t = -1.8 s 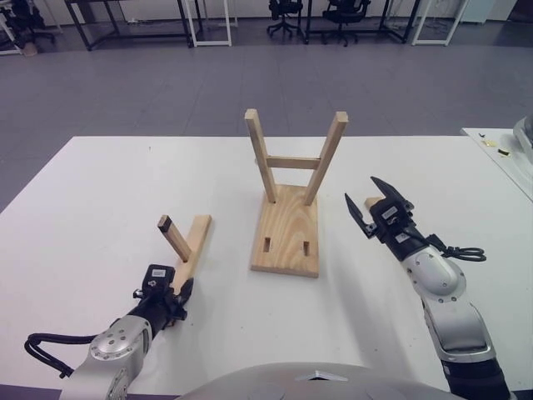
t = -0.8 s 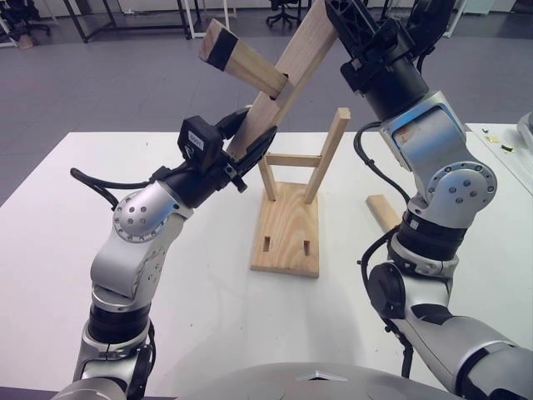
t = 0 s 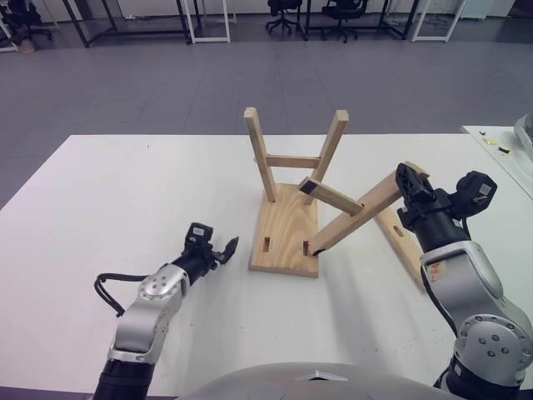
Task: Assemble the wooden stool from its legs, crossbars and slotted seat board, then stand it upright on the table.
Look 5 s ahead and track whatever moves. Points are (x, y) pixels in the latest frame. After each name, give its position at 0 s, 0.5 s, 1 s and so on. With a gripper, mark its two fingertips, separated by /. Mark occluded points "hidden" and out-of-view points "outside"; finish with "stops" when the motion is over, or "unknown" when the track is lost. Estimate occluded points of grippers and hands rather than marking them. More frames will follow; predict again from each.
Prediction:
wooden stool seat with two attached legs: (291, 205) (300, 206) (310, 206) (317, 205) stops
wooden leg with crossbar: (358, 208) (363, 205) (362, 209) (369, 208) stops
slotted wooden leg: (403, 239) (404, 240) (405, 240) (405, 241) (404, 240) (400, 240) (406, 237) (397, 149) (375, 50) (359, 53) (320, 68)
left gripper: (208, 231)/(238, 237) (241, 240)/(265, 250) (223, 219)/(248, 223) (216, 207)/(241, 210) (206, 194)/(232, 196) (196, 178)/(223, 179) (200, 175)/(227, 177) (254, 96)/(275, 95) (316, 8)/(330, 4) (310, 4)/(326, 1) (278, 9)/(296, 9)
right gripper: (400, 163)/(419, 169) (404, 162)/(422, 168) (385, 164)/(410, 173) (411, 131)/(446, 137) (453, 108)/(500, 108) (400, 249)/(429, 246) (398, 252)/(427, 247) (385, 181)/(419, 170) (361, 96)/(403, 74) (352, 99)/(390, 72) (360, 106)/(397, 73)

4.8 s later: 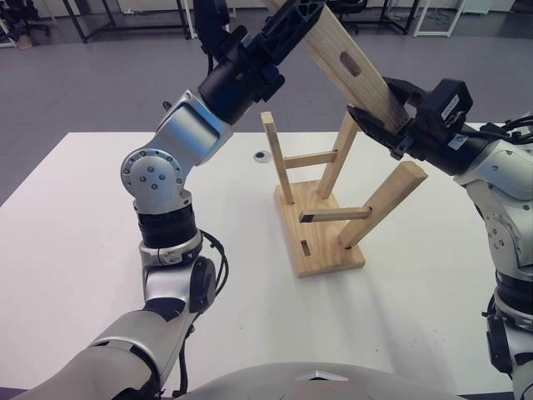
wooden stool seat with two attached legs: (316, 202) (316, 202) (316, 202) (307, 200) (298, 198) (298, 198) (300, 194) (301, 187) (301, 187) (300, 186) (305, 186)
wooden leg with crossbar: (371, 207) (371, 207) (371, 207) (349, 208) (324, 210) (321, 212) (322, 209) (323, 199) (325, 197) (323, 195) (330, 197)
slotted wooden leg: (346, 60) (291, 76) (237, 93) (231, 190) (228, 203) (242, 196) (253, 191) (260, 183) stops
left gripper: (306, 0)/(325, 0) (245, 20)/(262, 19) (185, 39)/(199, 38) (190, 154)/(203, 151) (195, 170)/(208, 166) (217, 161)/(234, 159) (231, 154)/(251, 153) (239, 148)/(257, 146) (245, 146)/(261, 144) (240, 124)/(271, 125) (265, 103)/(292, 110)
right gripper: (347, 107)/(382, 78) (375, 104)/(414, 69) (403, 102)/(447, 60) (350, 228)/(370, 194) (327, 262)/(340, 233) (323, 257)/(337, 230) (301, 200)/(325, 169) (281, 152)/(304, 118) (278, 170)/(298, 141) (274, 170)/(294, 139) (320, 138)/(352, 121)

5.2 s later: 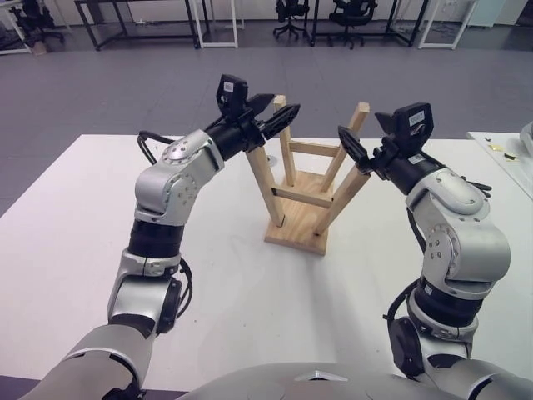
wooden stool seat with two attached legs: (307, 187) (303, 180) (309, 188) (306, 183) (310, 220) (312, 215) (312, 221) (315, 228) (317, 239) (311, 237) (311, 202)
wooden leg with crossbar: (332, 198) (331, 191) (335, 198) (332, 193) (266, 231) (266, 223) (248, 221) (243, 221) (242, 208) (248, 201) (245, 194)
slotted wooden leg: (265, 182) (261, 176) (267, 182) (264, 178) (237, 183) (246, 177) (250, 174) (253, 179) (249, 202) (252, 231) (253, 192)
left gripper: (275, 94)/(301, 104) (261, 25)/(290, 28) (281, 88)/(306, 97) (207, 7)/(237, 3) (145, 217)/(176, 214) (217, 218)/(236, 227) (207, 247)/(231, 259) (211, 254)/(233, 271) (215, 254)/(231, 279) (206, 229)/(223, 250) (206, 190)/(220, 198)
right gripper: (338, 126)/(375, 113) (352, 62)/(394, 50) (336, 116)/(371, 106) (368, 102)/(408, 90) (300, 88)/(340, 33) (365, 216)/(387, 198) (351, 248)/(370, 225) (357, 262)/(374, 238) (377, 264)/(393, 236) (377, 249)/(395, 221) (381, 200)/(396, 187)

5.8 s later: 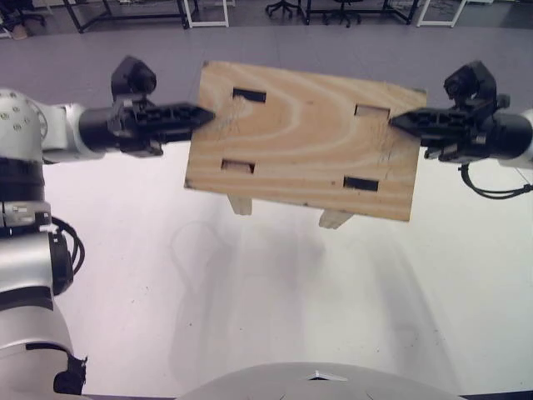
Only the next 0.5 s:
wooden stool seat with two attached legs: (310, 145) (307, 193)
wooden leg with crossbar: (241, 183) (237, 237)
slotted wooden leg: (254, 131) (249, 186)
left gripper: (205, 127)/(216, 115) (210, 167)/(222, 154)
right gripper: (388, 122)/(398, 132) (370, 158)/(383, 170)

